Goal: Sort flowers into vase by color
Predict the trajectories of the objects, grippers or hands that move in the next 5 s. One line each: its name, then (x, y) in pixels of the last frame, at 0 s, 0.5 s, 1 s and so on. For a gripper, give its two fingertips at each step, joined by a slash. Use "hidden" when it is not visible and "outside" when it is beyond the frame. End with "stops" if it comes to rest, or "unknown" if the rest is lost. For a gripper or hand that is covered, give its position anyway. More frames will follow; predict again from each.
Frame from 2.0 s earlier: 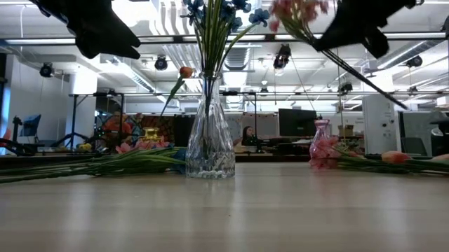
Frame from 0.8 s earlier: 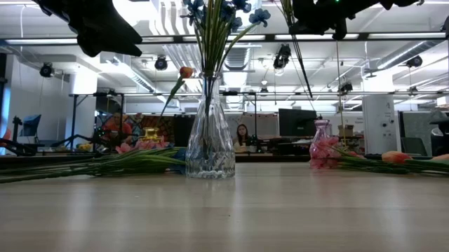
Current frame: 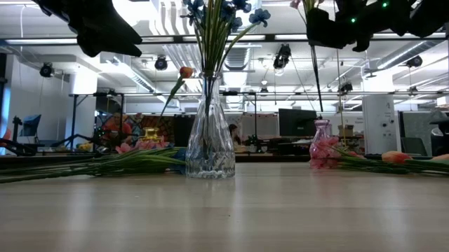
pink flower bunch: (312, 34) (315, 40) (318, 45) (317, 45) (318, 42) (317, 42) (314, 45) (316, 48) (319, 52) stops
robot's right gripper: (311, 41)/(311, 41) (313, 47)/(313, 47) (314, 52)/(314, 52) (314, 51)/(314, 51) (315, 46)/(315, 46) (313, 49)/(313, 49) (310, 52)/(310, 52) (311, 53)/(311, 53) (313, 58)/(313, 58) stops

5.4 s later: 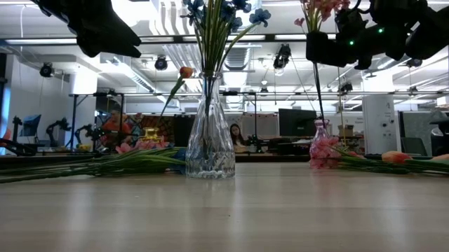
pink flower bunch: (319, 52) (319, 52) (319, 60) (318, 72) (313, 79) (303, 83) (294, 87) stops
robot's left gripper: (139, 54)/(139, 44) (139, 54)/(139, 44) (139, 54)/(139, 44) (139, 54)/(139, 44) (139, 54)/(139, 44) (138, 55)/(138, 45) (138, 56)/(138, 46) (131, 66)/(131, 53) (109, 88)/(108, 75) (95, 122)/(93, 115) (95, 135)/(92, 132)
robot's right gripper: (313, 58)/(313, 58) (313, 58)/(313, 58) (312, 58)/(315, 59) (310, 58)/(316, 59) (308, 63)/(318, 65) (306, 73)/(318, 75) (305, 67)/(317, 70) (302, 64)/(313, 66) (309, 66)/(320, 69) (313, 73)/(322, 80) (333, 90)/(343, 99)

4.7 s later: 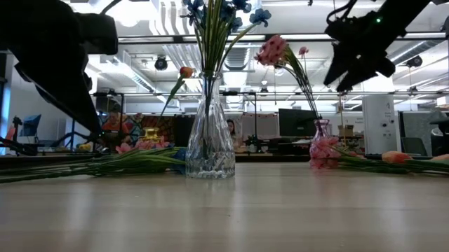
pink flower bunch: (361, 160) (361, 160) (361, 160) (361, 160) (361, 160) (361, 160) (355, 161) (340, 161) stops
orange tulip: (446, 162) (446, 162) (446, 162) (446, 162) (446, 162) (445, 161) (441, 159) (435, 153) (429, 131) (417, 65) hidden
orange tulip: (423, 163) (423, 163) (423, 163) (423, 163) (423, 163) (423, 163) (420, 164) (412, 165) stops
robot's left gripper: (95, 129)/(93, 123) (90, 122)/(86, 118) (98, 80)/(89, 75) (109, 71)/(104, 71) (116, 60)/(112, 60) (118, 59)/(115, 59) (120, 58)/(116, 58) (120, 58)/(116, 58) (120, 57)/(117, 57) (131, 42)/(127, 39) outside
robot's right gripper: (324, 84)/(335, 90) (347, 101)/(357, 110) (408, 115)/(418, 126) outside outside outside outside outside outside (428, 77)/(428, 77) outside

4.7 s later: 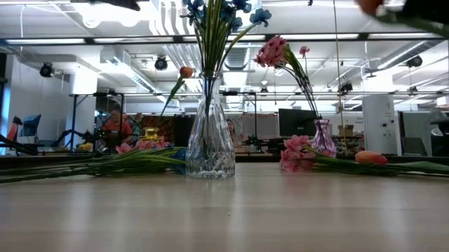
orange tulip: (412, 20) hidden (278, 3) (199, 5) (178, 5) (171, 4) (164, 4) hidden hidden (151, 17) (154, 32)
robot's left gripper: (138, 7)/outside outside outside outside outside outside outside outside outside (161, 2)/(161, 2) (162, 47)/(162, 47)
robot's right gripper: (404, 25)/(404, 25) outside outside outside outside outside outside outside outside outside outside

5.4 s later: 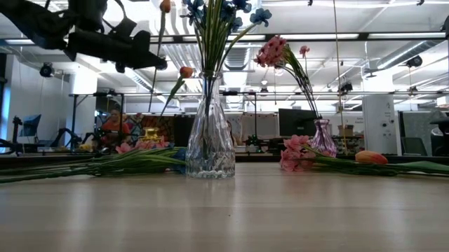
orange tulip: (159, 50) (159, 61) (158, 73) (158, 76) (158, 78) (158, 79) (158, 81) (158, 81) (160, 97) (158, 103) (157, 106)
robot's left gripper: (163, 63)/(163, 63) (164, 73)/(164, 73) (160, 82)/(160, 82) (164, 85)/(164, 85) (164, 83)/(164, 83) (161, 85)/(161, 85) (161, 87)/(161, 87) (161, 87)/(161, 87) (160, 88)/(162, 87) (158, 87)/(162, 86) (155, 72)/(158, 67)

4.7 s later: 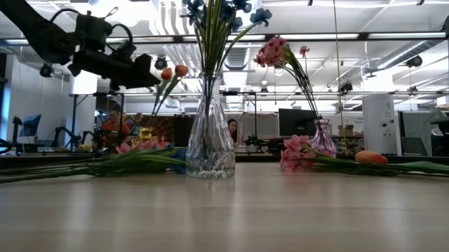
pink flower bunch: (340, 161) (340, 161) (340, 161) (340, 161) (340, 161) (340, 161) (340, 161) (340, 161) (337, 161) (331, 143) (326, 124)
robot's left gripper: (154, 84)/(159, 82) (158, 52)/(159, 46) (156, 23)/(153, 13) (146, 42)/(144, 30) (139, 58)/(137, 47) (154, 44)/(153, 34) (159, 36)/(159, 28) (158, 38)/(158, 30) (158, 38)/(158, 30) (158, 38)/(158, 31) (160, 35)/(160, 27)
robot's right gripper: outside outside outside/(346, 10) (375, 33)/(376, 46) (394, 79)/(398, 87) (391, 129)/(398, 132) (372, 159)/(378, 155) (359, 172)/(365, 166) (358, 179)/(363, 173) (358, 177)/(360, 175) (354, 154)/(354, 154)

